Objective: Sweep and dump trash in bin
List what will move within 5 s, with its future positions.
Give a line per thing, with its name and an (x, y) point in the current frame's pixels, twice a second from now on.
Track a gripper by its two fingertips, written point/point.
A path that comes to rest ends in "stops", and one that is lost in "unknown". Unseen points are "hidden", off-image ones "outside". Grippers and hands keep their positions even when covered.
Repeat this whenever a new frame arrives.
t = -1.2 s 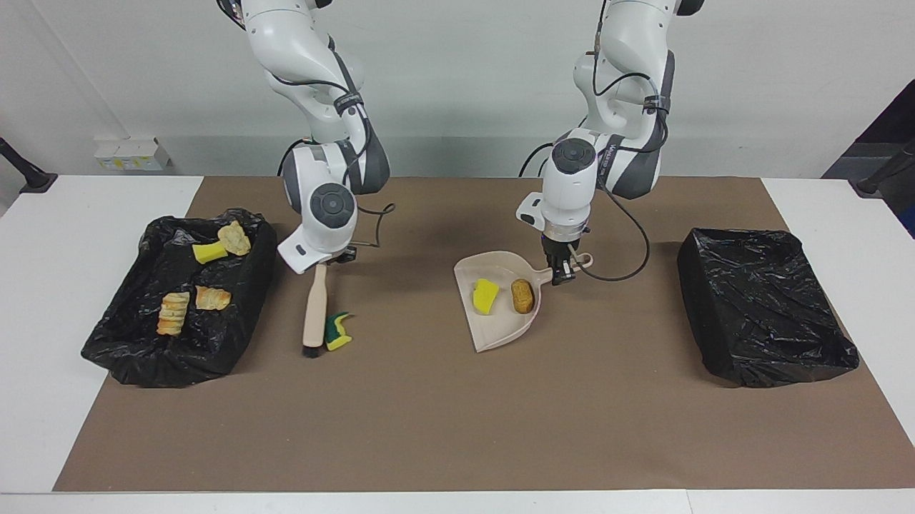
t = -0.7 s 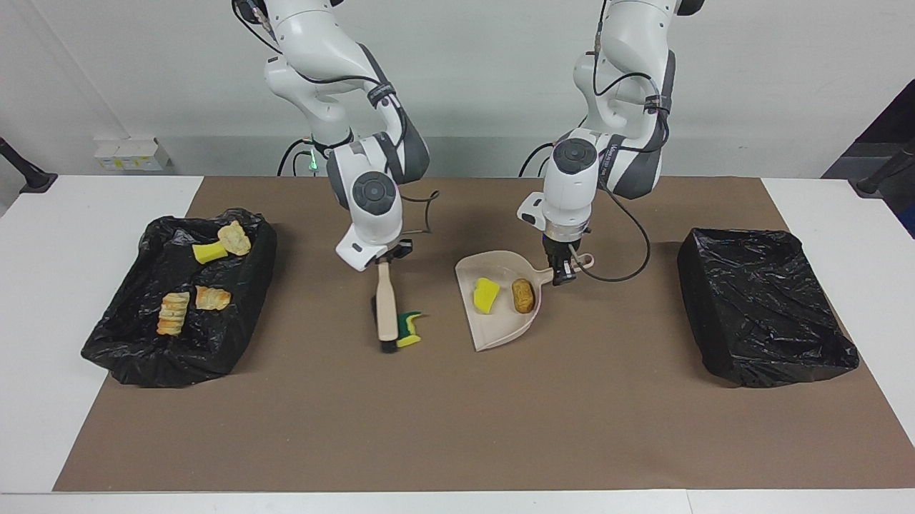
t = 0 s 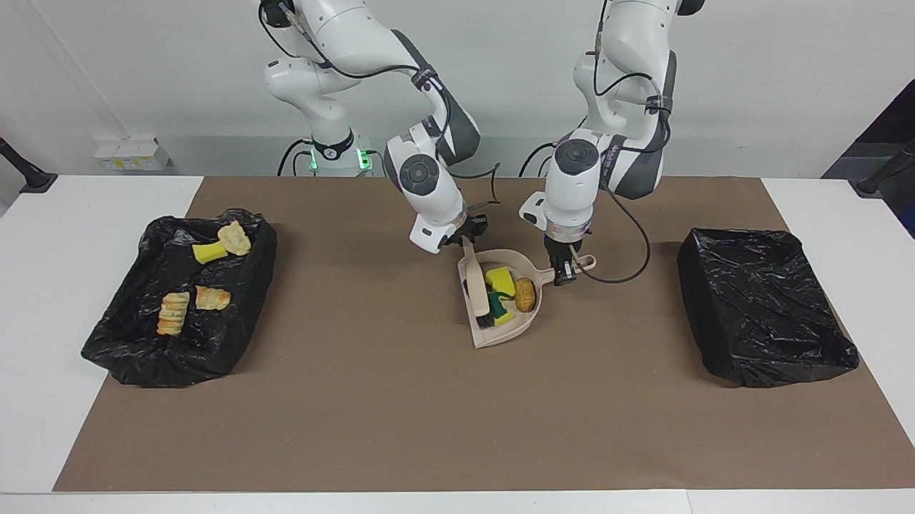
beige hand brush: (476, 281) (442, 290) (418, 287) (416, 275) (427, 263) (445, 253) (463, 246) (474, 235) stops
beige dustpan: (503, 294) (505, 291) (536, 290) (611, 281) (718, 264) (792, 257) (818, 263) (845, 247) (822, 240) (741, 268) (650, 305)
green and yellow sponge piece: (500, 308) (491, 307) (519, 306) (592, 297) (706, 281) (782, 275) (796, 286) (767, 307) (755, 314) stops
yellow sponge piece: (500, 281) (500, 277) (532, 276) (604, 266) (708, 248) (773, 241) (780, 247) (765, 259) stops
brown food nugget: (525, 294) (525, 293) (555, 294) (632, 285) (744, 264) (814, 255) (814, 263) (744, 268) (719, 268) stops
robot's left gripper: (554, 274)/(557, 284) (555, 274)/(558, 285) (578, 278)/(580, 289) (660, 269)/(664, 280) (789, 239)/(799, 250) (861, 220)/(874, 230) (895, 220)/(906, 231) outside (904, 180)/outside (792, 212)/(805, 223) (683, 250)/(696, 258)
robot's right gripper: (463, 244)/(472, 241) (429, 252)/(439, 250) (405, 251)/(415, 249) (400, 234)/(411, 233) (421, 220)/(432, 220) (442, 213)/(452, 213) (455, 209)/(466, 209) (466, 202)/(475, 201) (460, 201)/(490, 200) (413, 212)/(455, 208) (321, 236)/(367, 227)

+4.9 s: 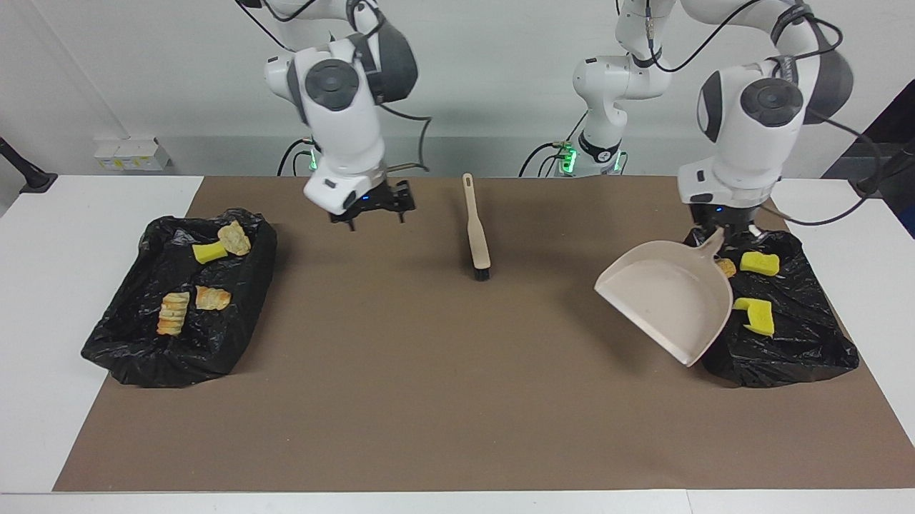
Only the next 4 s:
beige dustpan: (669, 297) (594, 326) (540, 333) (508, 353) (493, 368) stops
robot's left gripper: (707, 242)/(721, 250) (610, 268)/(623, 273) (532, 273)/(546, 275) (502, 301)/(516, 302) (480, 311)/(494, 312) (483, 315)/(514, 315) (558, 286)/(604, 287) (646, 236)/(700, 240) (688, 192)/(743, 200)
robot's right gripper: (352, 228)/(397, 221) (258, 242)/(307, 236) (206, 214)/(259, 213) stops

